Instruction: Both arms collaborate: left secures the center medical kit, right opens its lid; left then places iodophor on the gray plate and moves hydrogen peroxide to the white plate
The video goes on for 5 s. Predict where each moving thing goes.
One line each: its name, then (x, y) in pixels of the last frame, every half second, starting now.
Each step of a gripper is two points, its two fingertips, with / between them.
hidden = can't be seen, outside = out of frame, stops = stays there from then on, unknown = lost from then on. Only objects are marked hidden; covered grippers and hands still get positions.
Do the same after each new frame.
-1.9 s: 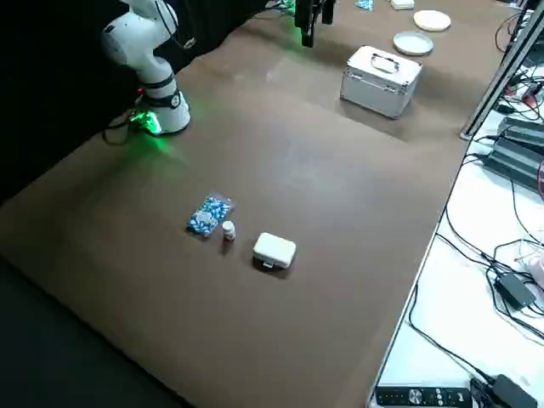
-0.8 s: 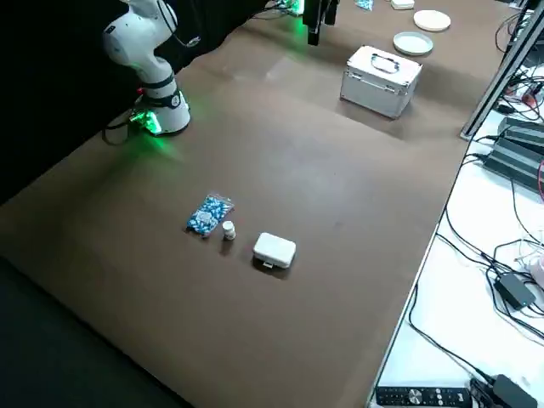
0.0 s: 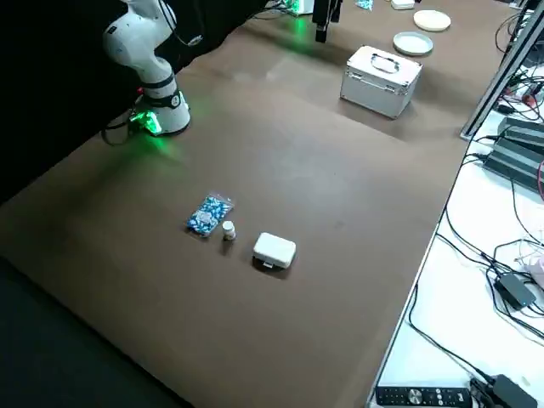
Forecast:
robot's left gripper: (417, 2)/outside (413, 27)/(398, 18) (412, 49)/(393, 41) (409, 63)/(389, 55) (401, 68)/(382, 60) (397, 69)/(378, 61) (392, 70)/(383, 66) stops
robot's right gripper: (321, 41)/(333, 23) (329, 41)/(338, 22) (340, 47)/(349, 28) (346, 51)/(354, 33) (363, 50)/(369, 32) (368, 48)/(376, 29) (380, 52)/(390, 30) (387, 61)/(395, 42) (385, 63)/(392, 47) (380, 64)/(387, 51) (380, 62)/(384, 51)

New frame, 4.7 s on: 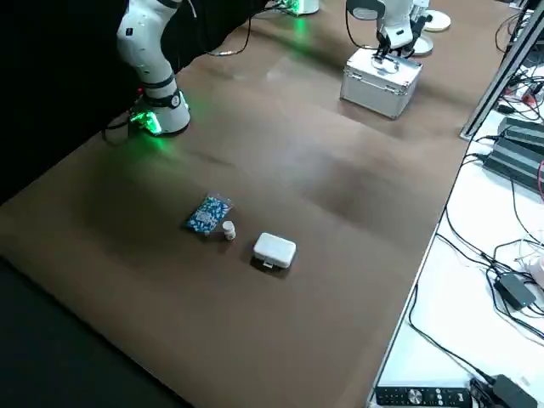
robot's right gripper: (380, 64)/(386, 52) (379, 62)/(384, 52) (377, 61)/(381, 53) (377, 57)/(379, 54) (377, 57)/(379, 54) (376, 56)/(378, 53) (373, 55)/(375, 52) (367, 61)/(369, 58) (361, 72)/(363, 70) (359, 76)/(360, 74) (357, 77)/(358, 76)

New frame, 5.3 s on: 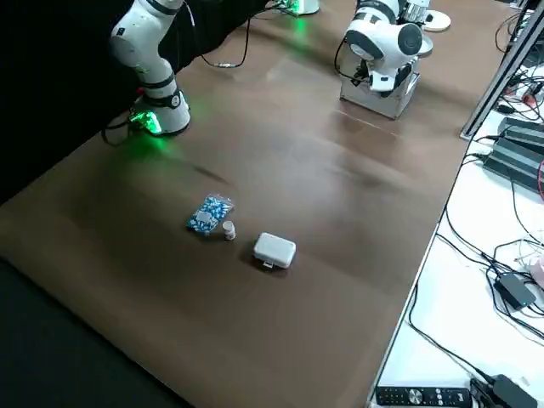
robot's left gripper: (392, 70)/(386, 67) (392, 70)/(386, 67) (399, 69)/(385, 64) (406, 54)/(386, 46) (405, 48)/(384, 39) (389, 50)/(369, 41) (380, 59)/(362, 52) (375, 66)/(360, 60) (368, 72)/(353, 66) (366, 74)/(352, 68) (364, 76)/(350, 70)
robot's right gripper: (357, 77)/(358, 76) (354, 84)/(361, 78) (353, 88)/(364, 77) (353, 89)/(364, 78) (350, 87)/(363, 74) (347, 84)/(361, 68) (344, 88)/(360, 65) (335, 86)/(348, 62) (327, 73)/(339, 52) (321, 67)/(335, 46) (304, 72)/(321, 52)

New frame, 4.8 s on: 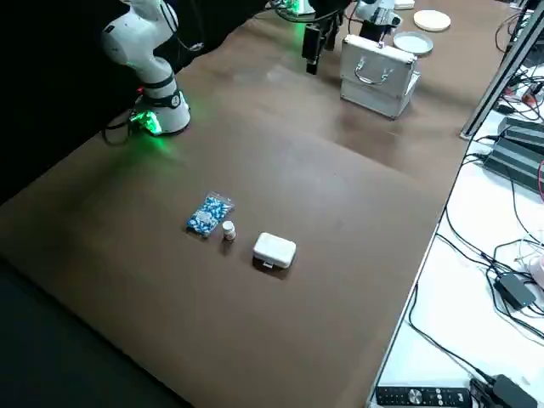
brown iodophor bottle with orange cap: hidden hidden hidden hidden hidden hidden hidden (389, 37) (390, 39) (397, 37) (424, 16)
robot's left gripper: (364, 75)/(351, 69) (364, 76)/(351, 70) (366, 76)/(353, 70) (370, 75)/(357, 71) (367, 77)/(355, 73) (365, 79)/(355, 75) (364, 79)/(357, 76) (374, 68)/(366, 65) (395, 51)/(387, 49) (395, 54)/(387, 52) (422, 34)/(413, 32)

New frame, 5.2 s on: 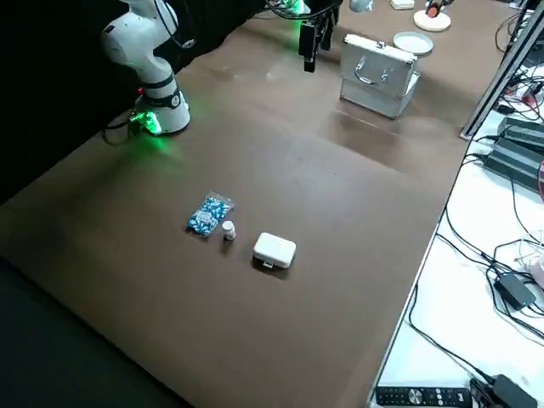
brown iodophor bottle with orange cap: (434, 8) hidden hidden hidden (449, 0) (437, 11) (425, 22) (414, 32) stops
robot's left gripper: (433, 20)/(425, 17) outside outside outside outside (438, 6)/(431, 4) (426, 15)/(419, 14) (420, 25)/(413, 23) (422, 26)/(411, 23) (435, 17)/(416, 15) outside

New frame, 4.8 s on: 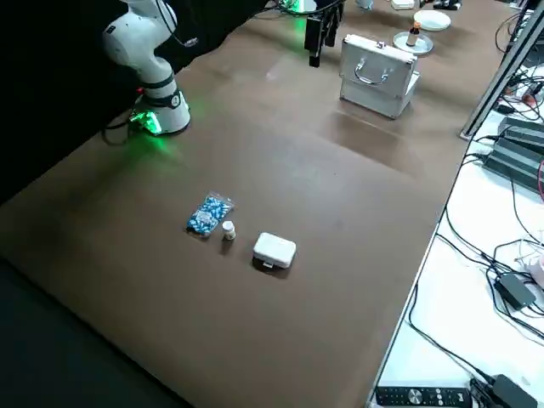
robot's left gripper: (442, 5)/(422, 4) outside (436, 2)/outside (427, 9)/(414, 4) (409, 18)/(403, 12) (399, 32)/(402, 26) (398, 49)/(404, 43) (394, 57)/(399, 52) (392, 67)/(397, 62) (389, 71)/(394, 67) (384, 75)/(389, 70)

